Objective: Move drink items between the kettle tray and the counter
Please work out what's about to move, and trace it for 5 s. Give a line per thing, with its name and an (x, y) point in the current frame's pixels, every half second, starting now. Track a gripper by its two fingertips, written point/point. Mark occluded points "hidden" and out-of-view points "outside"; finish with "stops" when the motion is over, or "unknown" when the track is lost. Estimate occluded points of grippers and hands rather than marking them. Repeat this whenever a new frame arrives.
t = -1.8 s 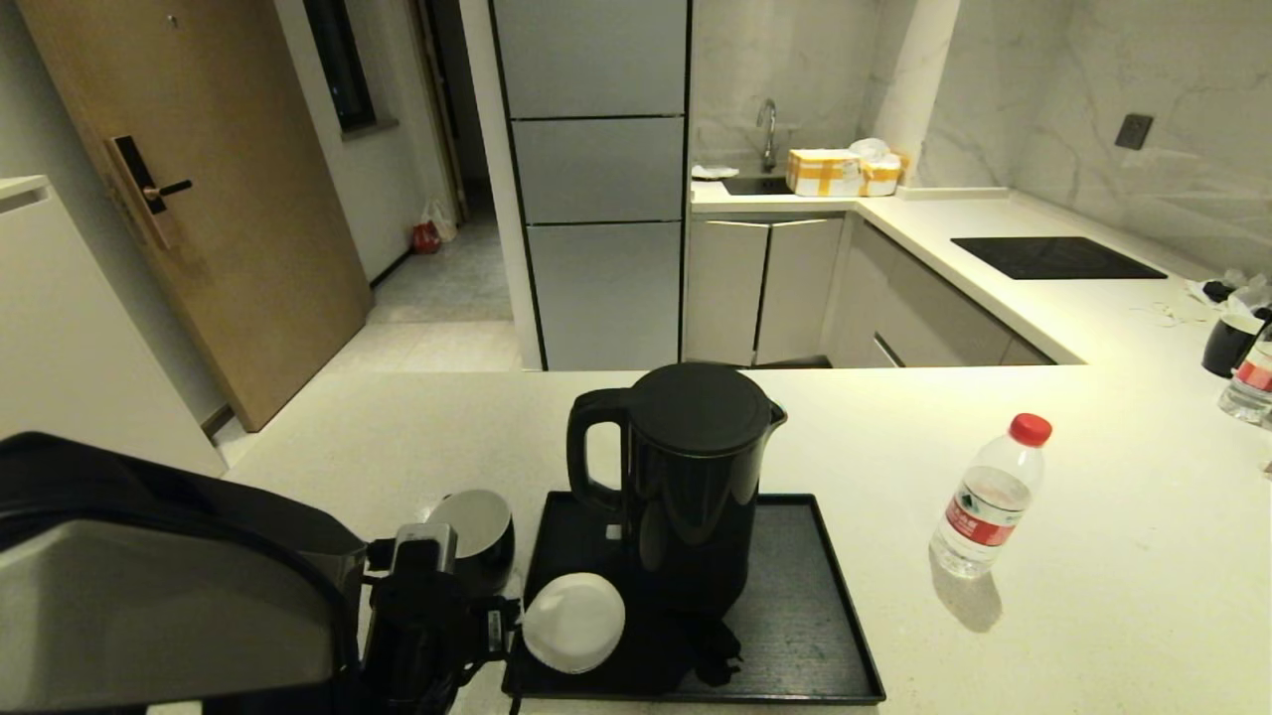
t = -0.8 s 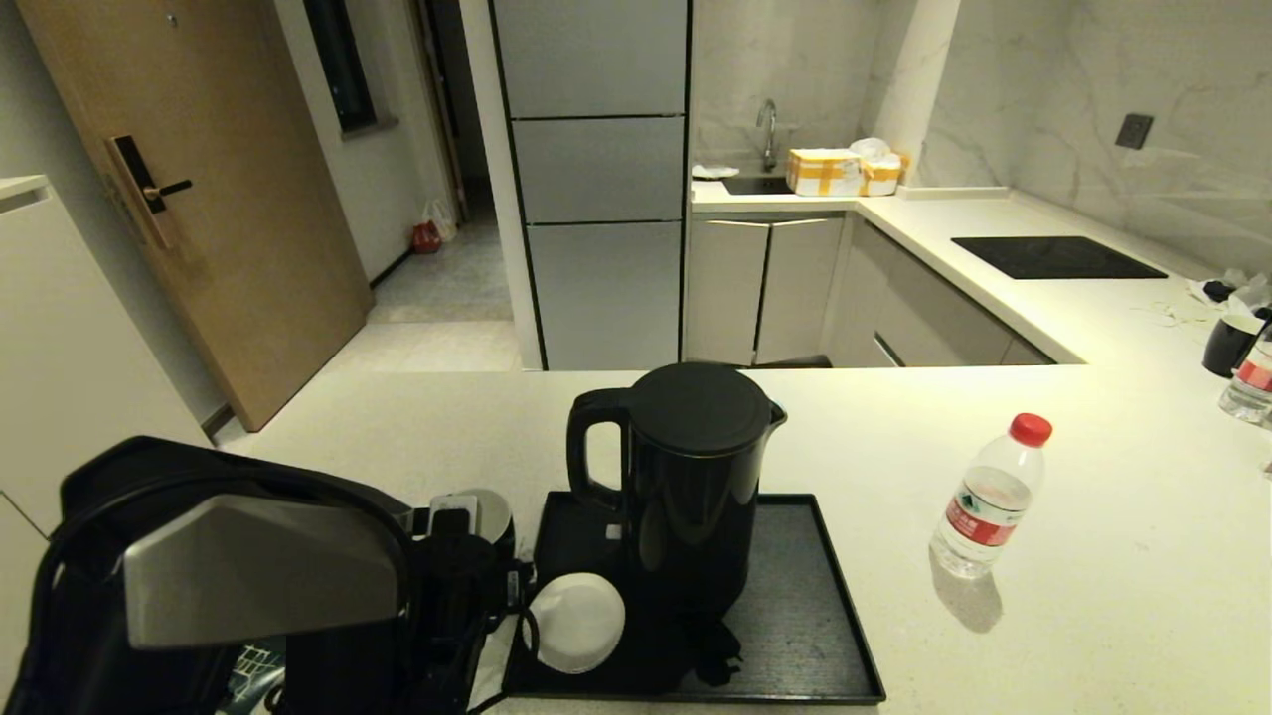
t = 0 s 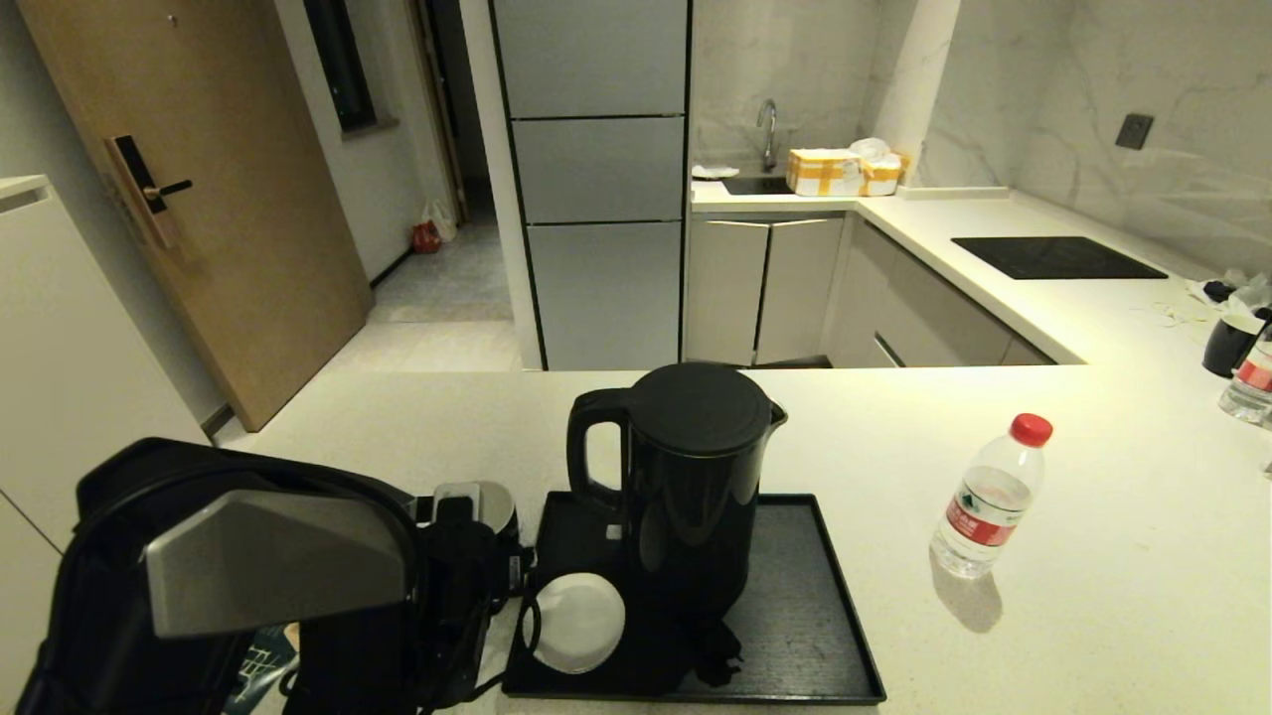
black cup with white interior: (477, 534) (477, 534) (473, 529) (485, 531) (508, 548) (530, 565) (553, 583) (562, 590) (567, 593) stops
robot's left gripper: (439, 528)/(526, 525) (446, 529)/(521, 526) (440, 520)/(517, 517) (448, 531)/(530, 531) (472, 548)/(555, 553) (505, 563)/(587, 575) (520, 579)/(602, 595) (527, 585)/(607, 602) (535, 586)/(615, 605) (530, 587)/(619, 608) (520, 590)/(614, 613)

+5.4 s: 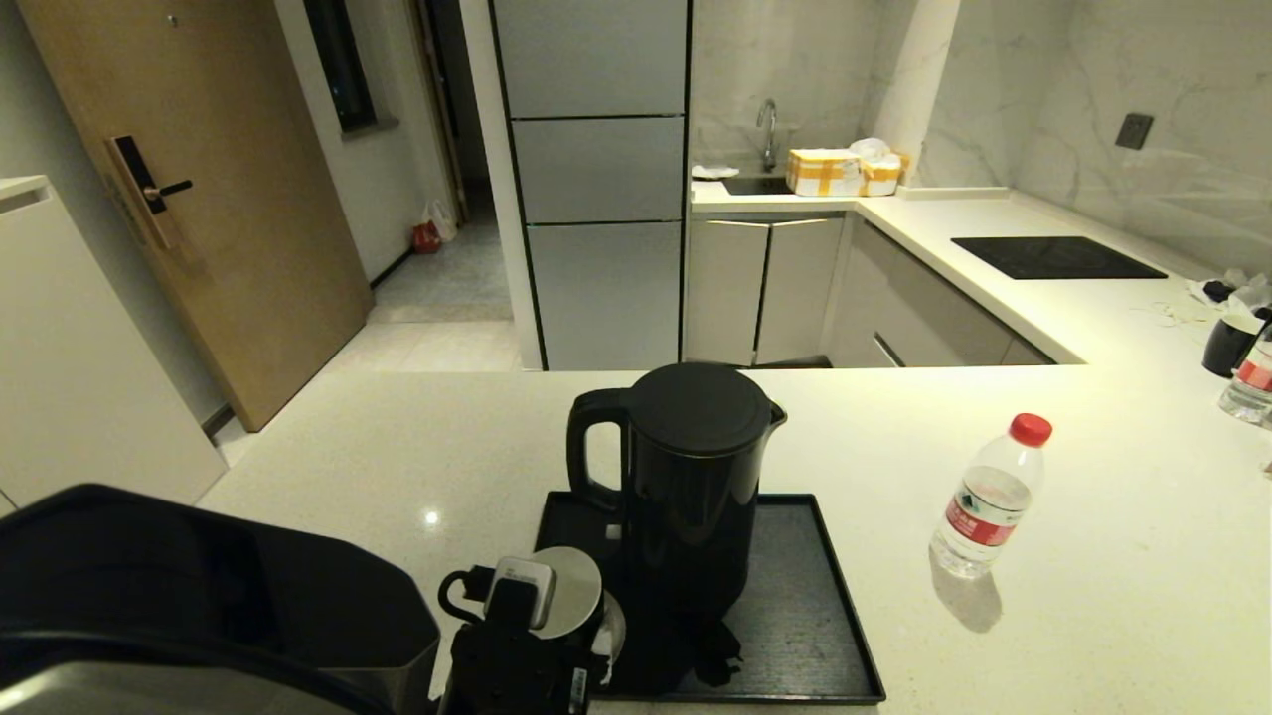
robot's left gripper: (510, 589)/(608, 612) (518, 590)/(615, 614) (524, 589)/(622, 615) (524, 587)/(622, 612) (515, 589)/(615, 614) (510, 584)/(612, 608) (510, 580)/(612, 603) (509, 575)/(612, 597) (503, 565)/(606, 586) stops

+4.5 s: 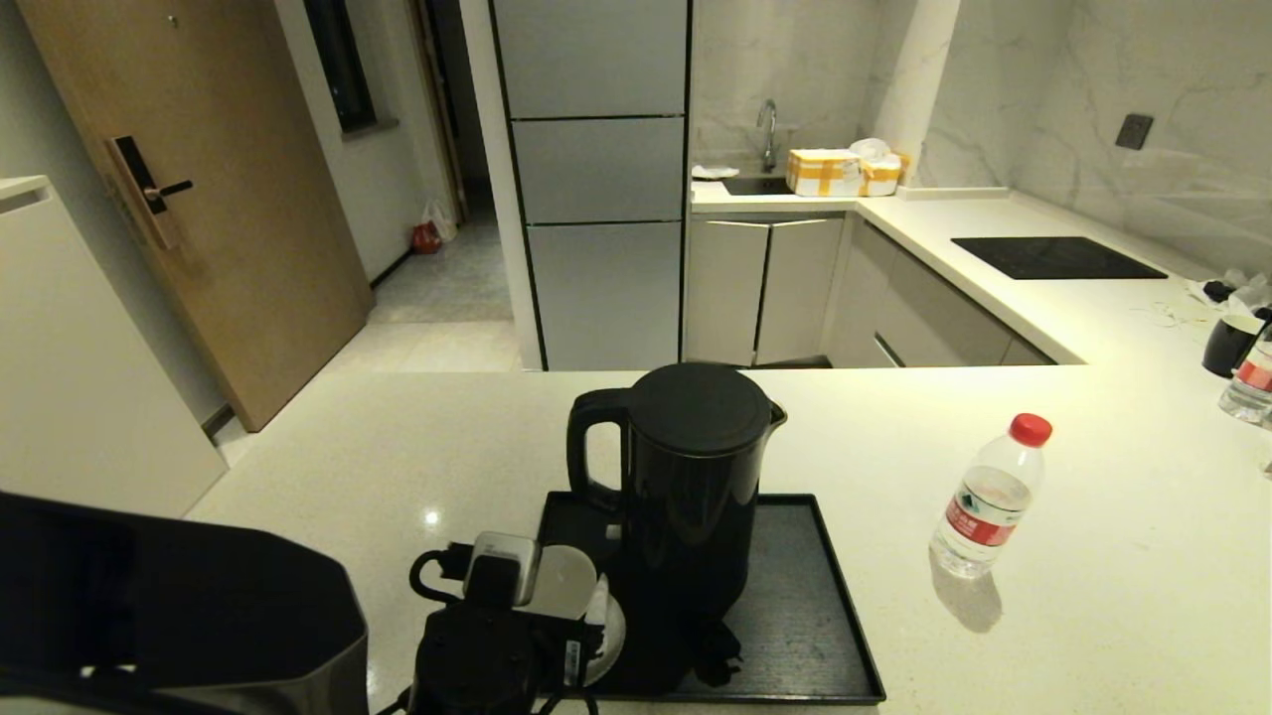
robot's left gripper: (500, 559)/(603, 578) (506, 563)/(609, 585) (512, 566)/(616, 592) (506, 565)/(611, 589) (496, 557)/(605, 584) (471, 536)/(590, 569) (391, 526)/(464, 545) outside outside outside outside

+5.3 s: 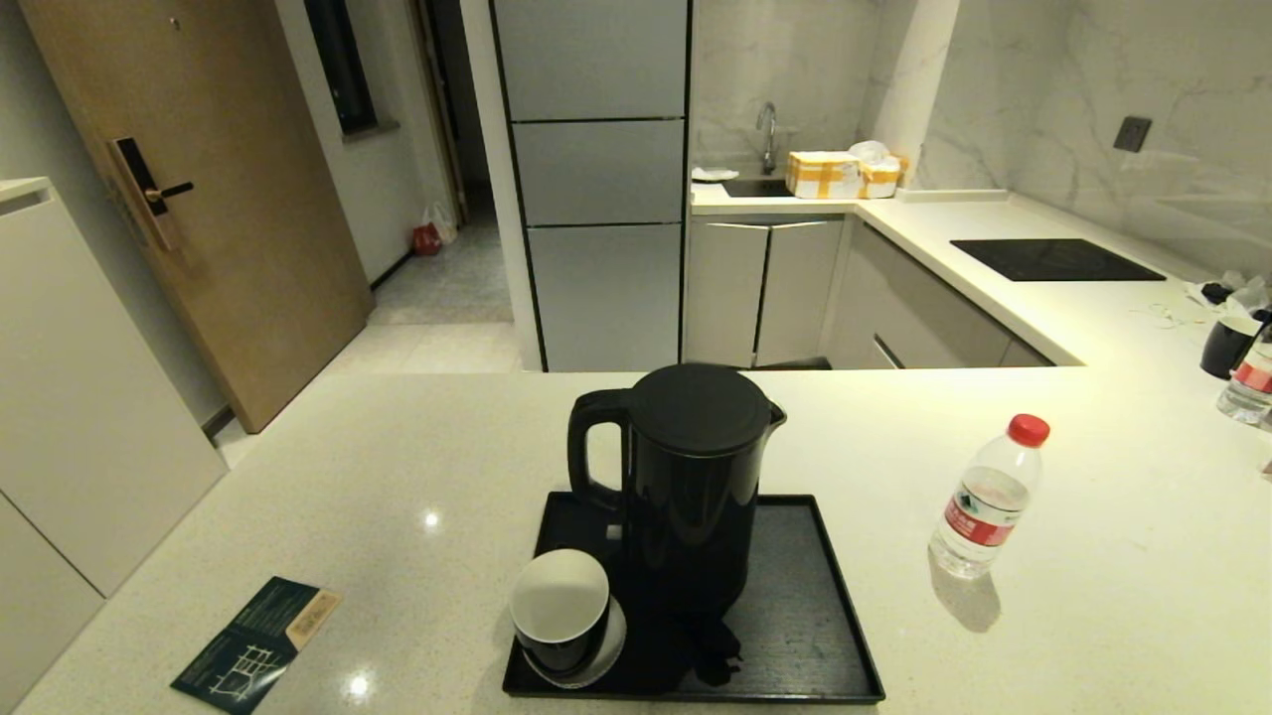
water bottle with red cap: (990, 500) (990, 500) (990, 500) (990, 500) (990, 500) (990, 500) (990, 500) (986, 491) (977, 478) (967, 465) (931, 485)
robot's right gripper: outside outside outside (1115, 592)/(1119, 593) (990, 584)/(1036, 595) (951, 555)/(1025, 567) (934, 535)/(1016, 545) (930, 489)/(1018, 497) (925, 494)/(977, 498) (907, 479)/(950, 482) (883, 488)/(928, 486)

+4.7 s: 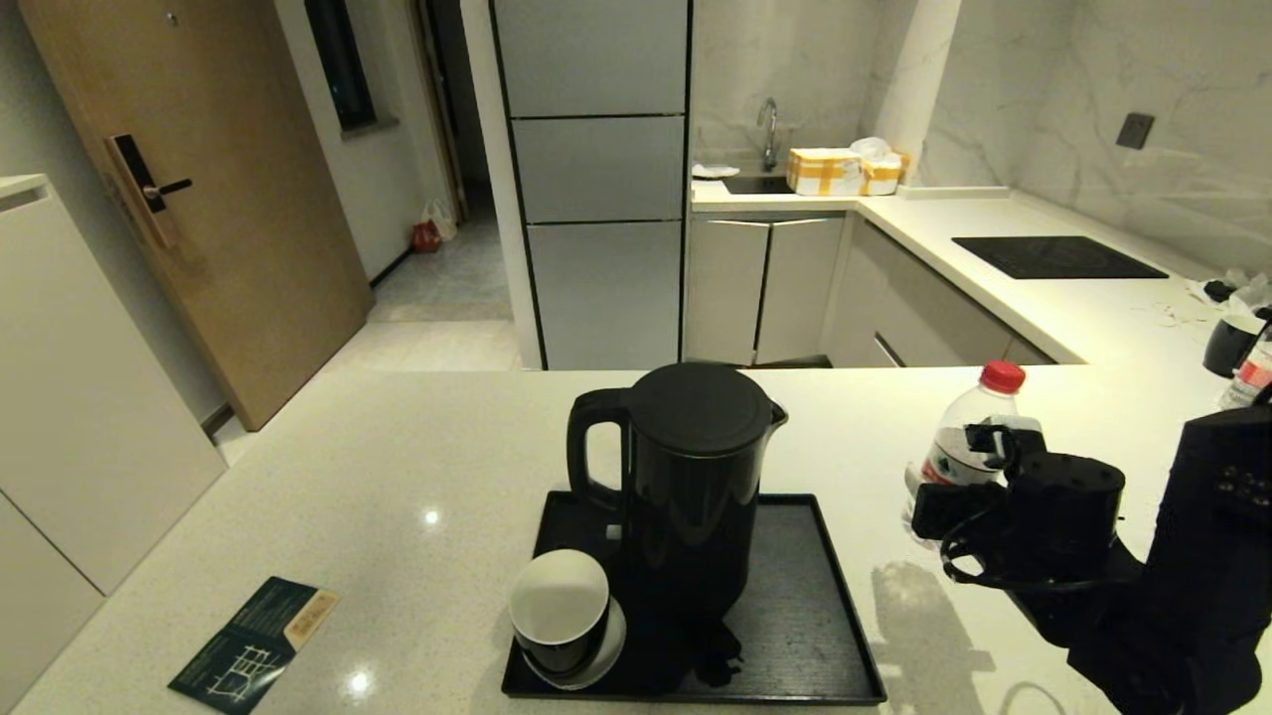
water bottle with red cap: (962, 459) (904, 508) (850, 534) (829, 535) (825, 539) (825, 540) (831, 550) (834, 559) stops
robot's right gripper: (906, 469)/(951, 471) (851, 517)/(895, 513) (812, 560)/(856, 551) (789, 554)/(831, 544) (785, 561)/(827, 551) (778, 574)/(846, 557) (783, 580)/(864, 561) (808, 610)/(896, 576) (879, 566)/(959, 546) (1055, 414)/(1059, 414) outside

